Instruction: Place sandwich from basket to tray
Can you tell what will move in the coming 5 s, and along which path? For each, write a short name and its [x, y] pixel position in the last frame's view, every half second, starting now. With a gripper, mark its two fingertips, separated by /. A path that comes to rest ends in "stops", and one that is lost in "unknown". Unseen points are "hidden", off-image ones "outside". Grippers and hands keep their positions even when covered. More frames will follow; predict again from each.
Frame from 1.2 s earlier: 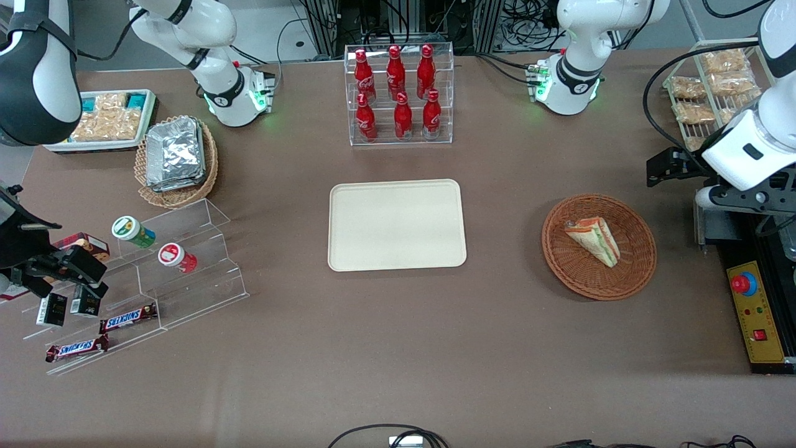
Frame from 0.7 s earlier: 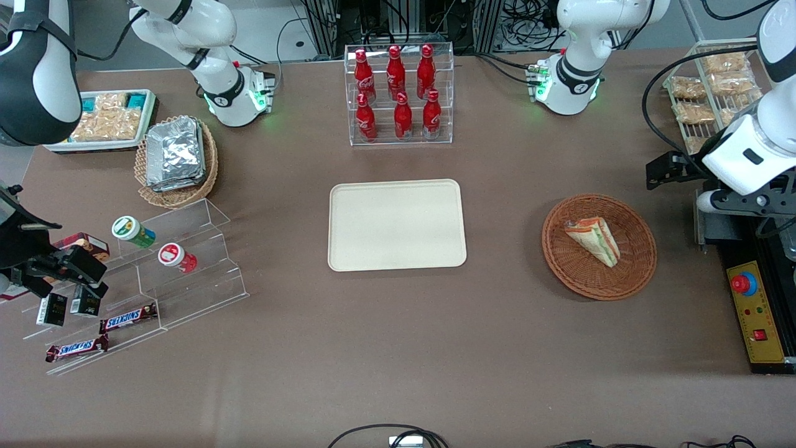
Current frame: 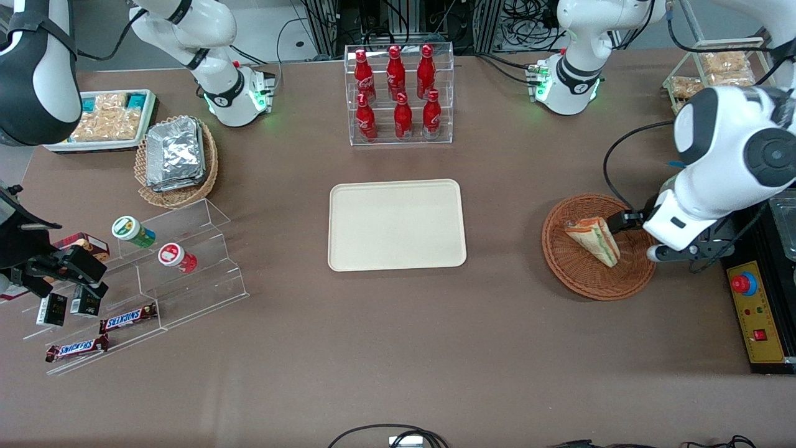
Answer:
wrapped triangular sandwich: [595, 240] [595, 240] [595, 240] [595, 240] [595, 240] [602, 244] [586, 239] [559, 236] [517, 232] [475, 227] [440, 224]
gripper: [613, 231]/[656, 227] [594, 240]/[629, 231] [589, 240]/[622, 228] [582, 245]/[609, 229] [582, 243]/[603, 231] [593, 244]/[602, 238] [603, 232]/[610, 228] [550, 225]/[559, 223] [501, 216]/[510, 215] [464, 209]/[472, 210] [435, 211]/[442, 212]

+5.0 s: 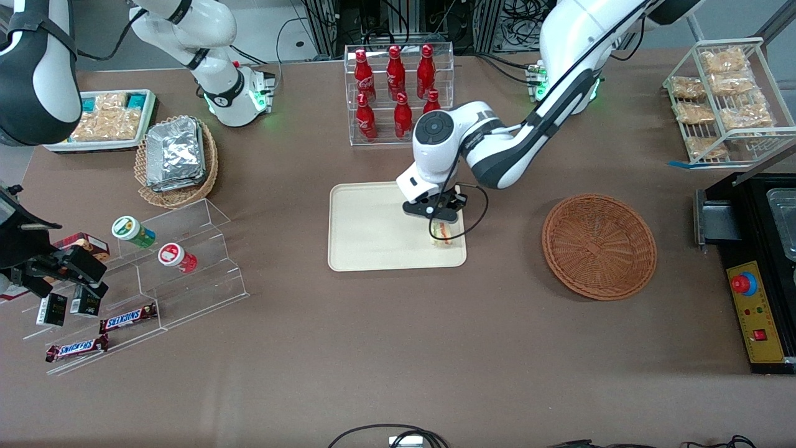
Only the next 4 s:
gripper: [437, 211]/[444, 212] [427, 210]/[434, 212] [428, 211]/[434, 212] [421, 210]/[441, 213] [421, 222]/[443, 223] [440, 250]/[465, 246] [497, 285]/[522, 275] [534, 293]/[558, 281] [588, 275]/[622, 266]

